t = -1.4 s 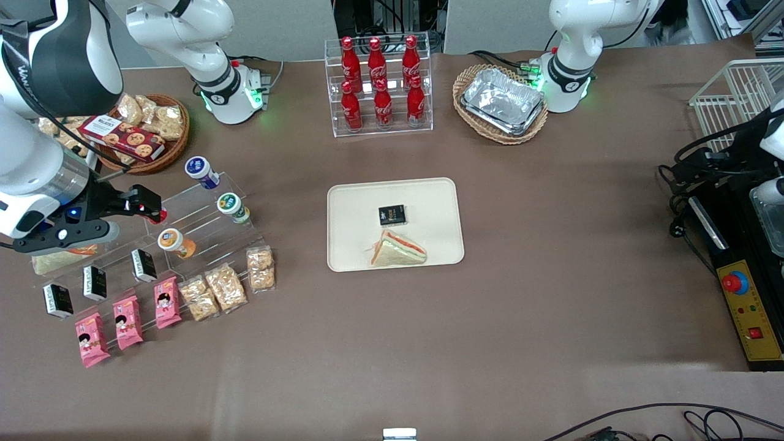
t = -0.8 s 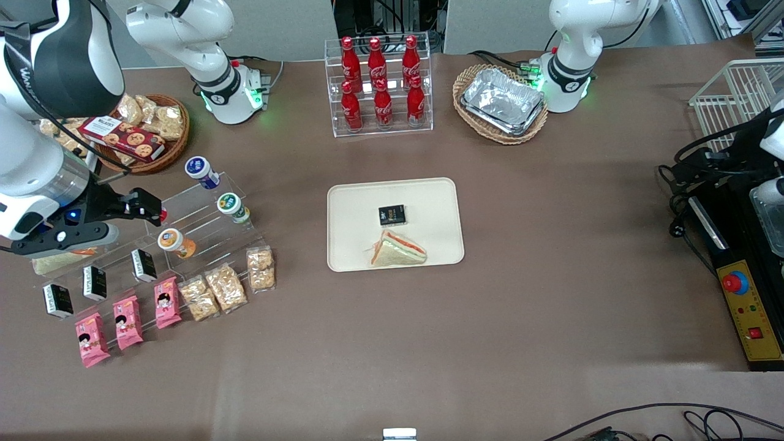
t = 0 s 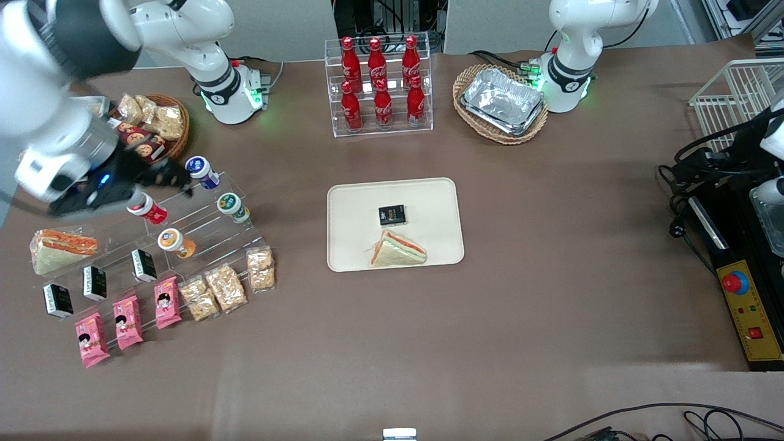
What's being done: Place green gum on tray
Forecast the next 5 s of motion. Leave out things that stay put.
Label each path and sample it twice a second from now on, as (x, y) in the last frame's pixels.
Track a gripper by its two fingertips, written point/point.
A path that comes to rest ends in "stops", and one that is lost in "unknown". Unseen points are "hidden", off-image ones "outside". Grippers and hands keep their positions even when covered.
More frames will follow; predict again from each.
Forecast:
green-lidded gum bottle: (233, 207) (233, 207) (233, 207) (233, 207) (233, 207) (233, 207) (233, 207) (219, 183) (255, 164) (328, 178) (345, 193)
gripper: (150, 200)/(193, 190) (177, 148)/(217, 138) (187, 182)/(224, 176) (211, 207)/(245, 202) (218, 207)/(251, 203) (222, 207)/(250, 203) (226, 207)/(247, 204) (199, 187)/(223, 183) (238, 134)/(266, 131) (324, 180)/(347, 180) (335, 187)/(355, 186)

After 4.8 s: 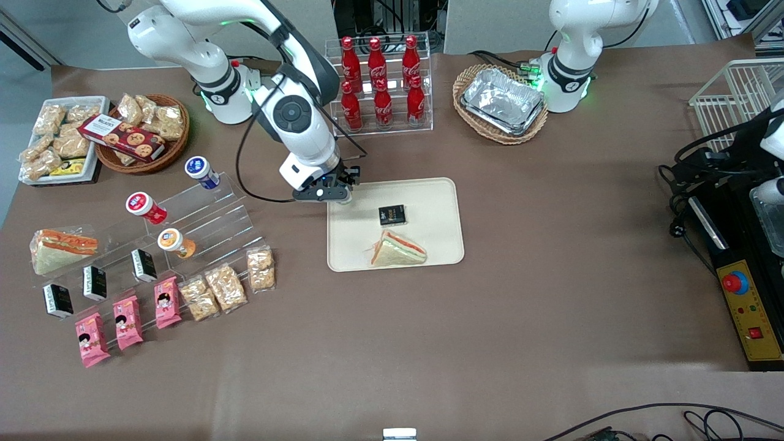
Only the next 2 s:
gripper: (332, 188)/(353, 188) (336, 190)/(355, 189) (334, 193)/(360, 192) (314, 191)/(350, 191) (204, 225)/(248, 221)

